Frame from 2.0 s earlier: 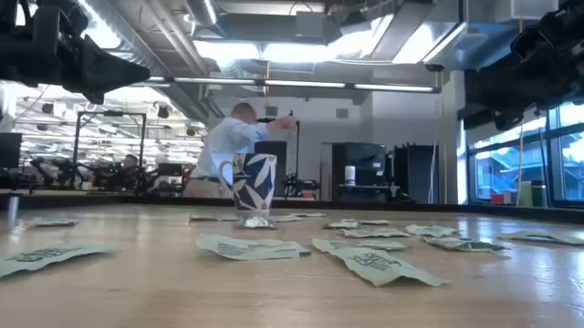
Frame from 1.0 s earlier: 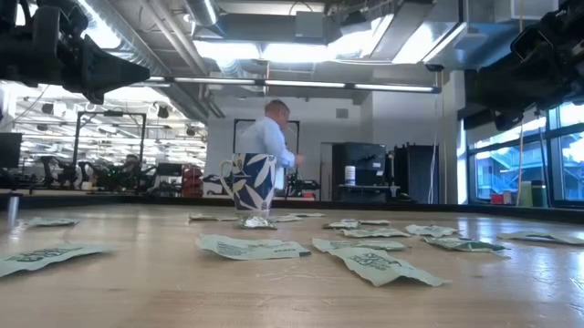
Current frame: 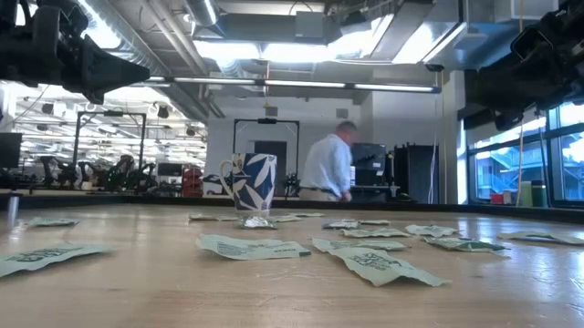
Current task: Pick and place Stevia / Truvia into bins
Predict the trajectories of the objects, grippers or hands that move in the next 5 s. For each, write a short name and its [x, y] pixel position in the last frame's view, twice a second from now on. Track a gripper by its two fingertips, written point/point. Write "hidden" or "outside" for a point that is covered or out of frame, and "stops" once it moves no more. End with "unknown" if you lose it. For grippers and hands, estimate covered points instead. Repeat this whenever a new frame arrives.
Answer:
robot's right gripper: [477, 86]/[467, 96] [477, 86]/[467, 96] [477, 86]/[467, 96] [477, 86]/[467, 96] [476, 81]/[466, 91] [465, 91]/[458, 99] [460, 110]/[453, 113] [453, 104]/[446, 108] [422, 112]/[418, 116] [461, 167]/[453, 172] [489, 172]/[477, 178]

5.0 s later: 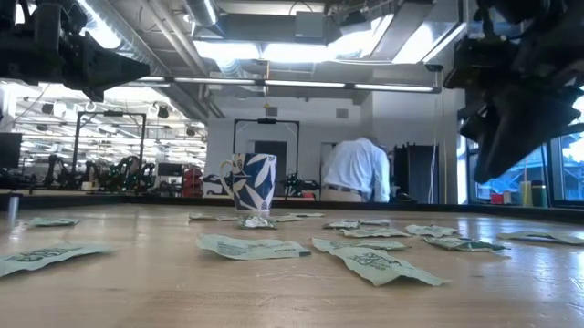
green sweetener packet: [542, 238] [542, 238] [541, 238] [530, 218] [443, 149] [319, 52] [295, 88] [346, 144] [426, 227] stops
robot's left gripper: [150, 70]/[150, 70] [150, 71]/[150, 70] [150, 71]/[150, 71] [150, 71]/[150, 71] [150, 60]/[149, 58] [168, 36]/[161, 25] [259, 51]/[260, 40] [283, 79]/[286, 70] [283, 84]/[286, 76] stops
robot's right gripper: [489, 172]/[477, 178] [503, 205]/[493, 207] [512, 239]/[507, 238] [514, 232]/[514, 232] [413, 127]/[413, 127] [315, 43]/[315, 43] [289, 71]/[289, 71] [288, 70]/[288, 70] [300, 96]/[300, 96] [384, 163]/[384, 163] [405, 175]/[402, 176]

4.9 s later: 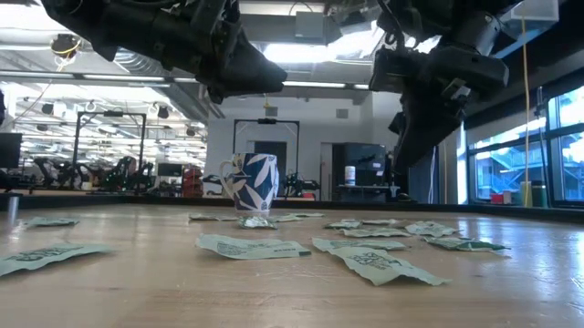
green sweetener packet: [426, 227] [426, 227] [426, 226] [423, 225] [398, 177] [360, 100] [334, 47] [328, 34] [321, 20] [318, 15] [317, 15]
robot's left gripper: [283, 86]/[286, 78] [283, 86]/[286, 78] [282, 89]/[284, 81] [281, 90]/[284, 82] [281, 90]/[284, 83] [286, 87]/[282, 85] [308, 66]/[306, 64] [313, 36]/[310, 29] [316, 26]/[313, 18] [314, 11]/[313, 7] [314, 9]/[313, 9]
robot's right gripper: [399, 172]/[397, 173] [406, 172]/[399, 175] [409, 219]/[401, 218] [406, 231]/[404, 231] [397, 196]/[397, 196] [340, 60]/[340, 60] [330, 18]/[330, 18] outside outside outside outside

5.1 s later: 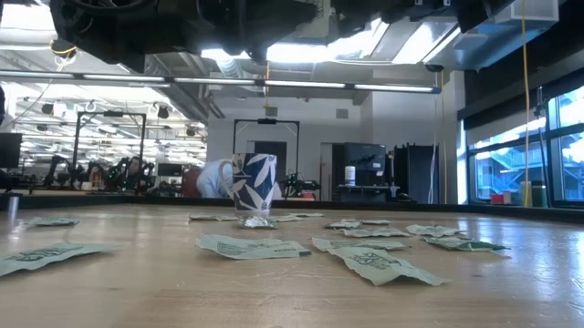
green sweetener packet: [317, 15] [261, 7] [117, 18] [5, 55] hidden hidden hidden hidden hidden hidden hidden
robot's left gripper: [313, 12]/[313, 12] [251, 19]/[250, 18] [75, 20]/[75, 20] outside outside outside [15, 64]/[19, 55] [87, 120]/[87, 116] [81, 173]/[79, 173] [77, 198]/[76, 198] [65, 222]/[63, 224]
robot's right gripper: outside [352, 9]/[333, 27] [301, 69]/[291, 76] [299, 80]/[291, 86] [299, 81]/[291, 87] [299, 81]/[291, 87] [303, 91]/[294, 96] [301, 93]/[293, 97] [304, 97]/[296, 102] stops

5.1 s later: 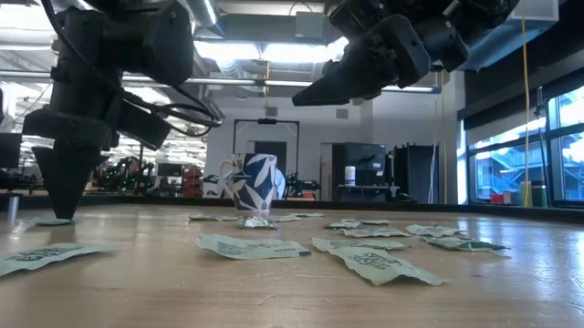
green sweetener packet: [53, 222] [53, 222] [49, 223] [46, 223] [42, 180] [36, 110] [29, 39] hidden hidden hidden hidden
robot's left gripper: [64, 223]/[62, 225] [60, 224]/[60, 224] [61, 220]/[58, 223] [46, 234]/[44, 235] [65, 218]/[65, 218] [106, 117]/[106, 117] outside outside outside outside [65, 59]/[62, 54]
robot's right gripper: [303, 97]/[296, 102] [328, 107]/[320, 113] [365, 133]/[354, 139] [358, 131]/[349, 135] [356, 129]/[347, 133] [356, 129]/[347, 133] [356, 129]/[348, 134] [354, 127]/[346, 132] [351, 124]/[344, 129] [352, 125]/[343, 129] [346, 119]/[339, 124]

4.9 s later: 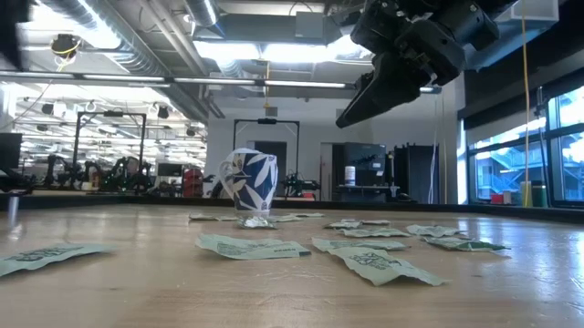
green sweetener packet: [46, 257] [46, 257] [46, 257] [47, 256] [48, 250] [32, 241] hidden hidden hidden hidden hidden
robot's left gripper: [27, 69]/[25, 65] [154, 76]/[142, 66] [78, 164]/[41, 157] [10, 205]/outside [11, 265]/outside outside [84, 43]/[84, 43] outside outside outside outside

